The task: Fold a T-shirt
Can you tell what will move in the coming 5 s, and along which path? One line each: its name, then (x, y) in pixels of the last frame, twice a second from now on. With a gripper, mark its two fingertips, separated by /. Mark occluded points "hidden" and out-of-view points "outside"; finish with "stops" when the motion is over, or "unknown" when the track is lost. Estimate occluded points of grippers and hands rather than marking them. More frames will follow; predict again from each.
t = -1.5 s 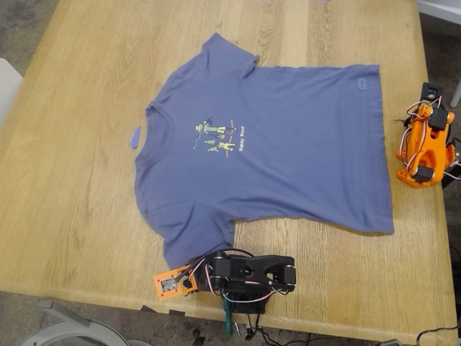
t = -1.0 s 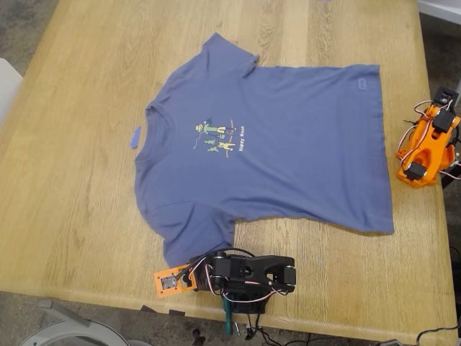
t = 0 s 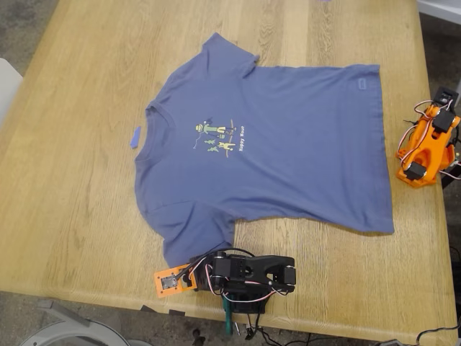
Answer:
left gripper: (192, 261)/(193, 267) (181, 257)/(183, 264) (170, 253)/(174, 260) (162, 253)/(166, 256) (165, 270)/(166, 247) (169, 286)/(166, 239) (163, 261)/(169, 212) (160, 241)/(176, 198) (145, 220)/(165, 184) (136, 207)/(159, 175) (127, 195)/(153, 166)
right gripper: (416, 125)/(421, 121) (414, 110)/(420, 107) (413, 96)/(419, 93) (409, 86)/(416, 82) (393, 96)/(410, 85) (377, 105)/(403, 89) (373, 121)/(387, 98) (348, 141)/(347, 115) (316, 157)/(311, 131) (303, 164)/(298, 139) (290, 172)/(284, 147)

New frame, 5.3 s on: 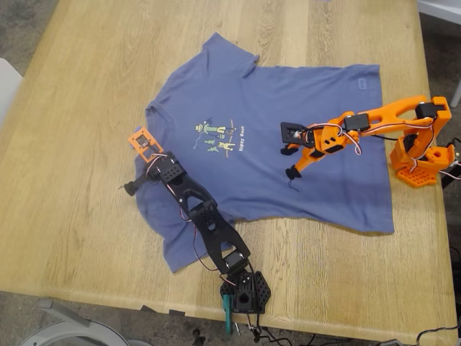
left gripper: (126, 188)/(153, 161) (126, 190)/(153, 165) (132, 189)/(153, 168) (137, 188)/(152, 171) (141, 183)/(151, 173) (143, 182)/(151, 173) (144, 180)/(151, 172) (146, 177)/(153, 171) (151, 173)/(157, 168) (159, 169)/(164, 164) (168, 164)/(173, 160)
right gripper: (287, 174)/(281, 151) (284, 167)/(280, 145) (278, 169)/(277, 148) (274, 172)/(274, 153) (272, 174)/(274, 156) (269, 174)/(272, 157) (266, 176)/(270, 160) (265, 185)/(270, 168) (268, 188)/(271, 174) (274, 186)/(275, 176) (278, 183)/(279, 176)

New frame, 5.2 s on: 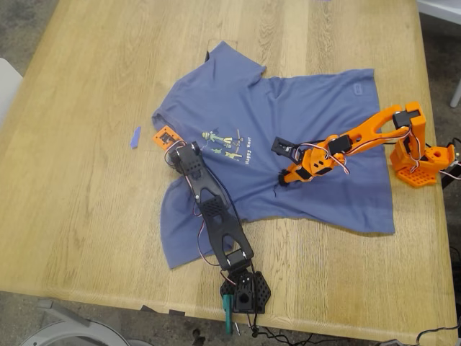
blue T-shirt: (272, 153) (274, 150) (278, 147) (281, 142) (285, 136) (291, 132) (298, 130) (305, 129) (309, 129) stops
left gripper: (172, 161)/(177, 158) (182, 148)/(188, 144) (197, 139)/(203, 136) (213, 130)/(219, 128) (233, 125)/(239, 124) (260, 126)/(267, 126) (293, 130)/(300, 131) (326, 135)/(332, 138) (345, 145)/(351, 149) (350, 155)/(355, 159) (347, 162)/(354, 165)
right gripper: (279, 182)/(280, 175) (283, 177)/(284, 172) (287, 166)/(287, 160) (286, 153)/(286, 147) (279, 137)/(279, 132) (282, 122)/(282, 117) (292, 110)/(292, 104) (298, 104)/(297, 99) (302, 101)/(301, 96) (306, 98)/(306, 93) (307, 97)/(307, 91)

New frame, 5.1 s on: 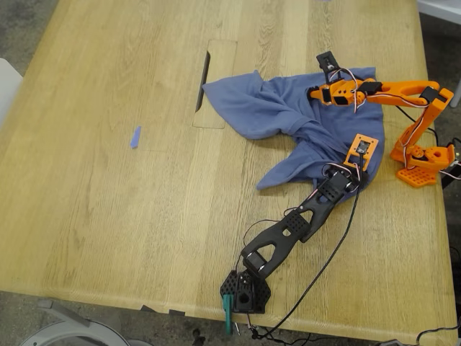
blue T-shirt: (309, 127) (309, 127) (309, 127) (309, 127) (309, 127) (309, 127) (308, 126) (306, 125) (302, 123) (297, 120) (291, 117)
left gripper: (346, 163)/(353, 167) (344, 169)/(361, 180) (338, 158)/(361, 180) (343, 154)/(362, 180) (346, 153)/(359, 179) (338, 155)/(352, 175) (334, 157)/(345, 170) (331, 154)/(341, 163) (328, 146)/(337, 154) (321, 133)/(331, 142) (314, 121)/(324, 129)
right gripper: (307, 97)/(307, 91) (310, 96)/(310, 90) (313, 97)/(313, 91) (315, 98)/(315, 92) (317, 98)/(317, 93) (319, 99)/(319, 94) (319, 99)/(319, 94) (320, 100)/(320, 94) (320, 99)/(321, 93) (318, 94)/(320, 88) (316, 89)/(318, 83)

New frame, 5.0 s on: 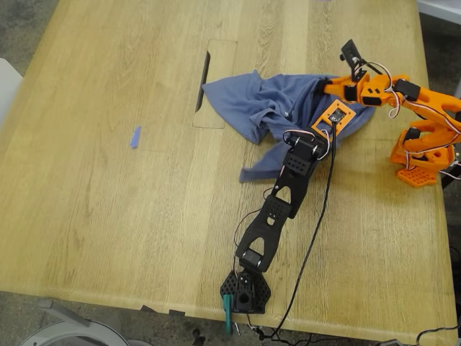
blue T-shirt: (291, 117) (293, 112) (295, 115) (297, 119) (304, 117) (311, 116) (318, 114) (339, 109) (360, 101) (373, 96) (387, 99)
left gripper: (314, 121)/(324, 129) (307, 112)/(321, 121) (304, 100)/(320, 113) (300, 86)/(320, 103) (297, 94)/(318, 112) (295, 101)/(317, 121) (292, 109)/(316, 130) (305, 114)/(327, 138) (322, 111)/(341, 137) (330, 103)/(349, 130) (342, 106)/(361, 133)
right gripper: (316, 89)/(318, 83) (320, 73)/(324, 66) (328, 62)/(334, 53) (337, 53)/(344, 43) (348, 45)/(355, 34) (360, 38)/(367, 26) (371, 30)/(379, 18) (394, 23)/(402, 11) (418, 16)/(426, 4) (437, 10)/(445, 1) (451, 10)/(456, 3)

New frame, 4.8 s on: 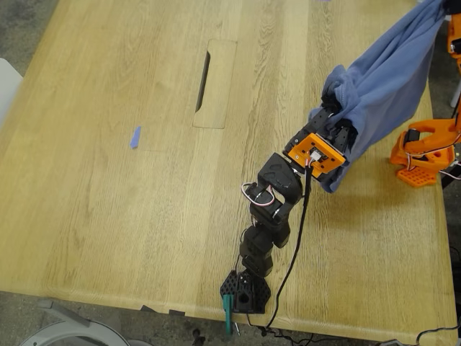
blue T-shirt: (380, 94) (398, 107) (400, 113) (387, 118) (375, 125) (358, 134) (343, 144) (333, 148) (324, 151) (319, 150) (313, 147)
left gripper: (330, 99)/(350, 125) (361, 117)/(378, 146) (363, 129)/(377, 153) (341, 141)/(354, 163) (333, 138)/(346, 154) (318, 143)/(330, 159) (300, 144)/(313, 157) (283, 143)/(295, 153) (267, 141)/(279, 150) (254, 139)/(266, 145) (242, 136)/(254, 141)
right gripper: (446, 6)/(454, 0) (460, 17)/(460, 9) outside (448, 43)/(457, 28) (434, 50)/(441, 38) (411, 61)/(417, 48) (375, 74)/(382, 63) (344, 79)/(350, 69) (320, 83)/(327, 73) (308, 84)/(315, 75) (294, 80)/(301, 72)

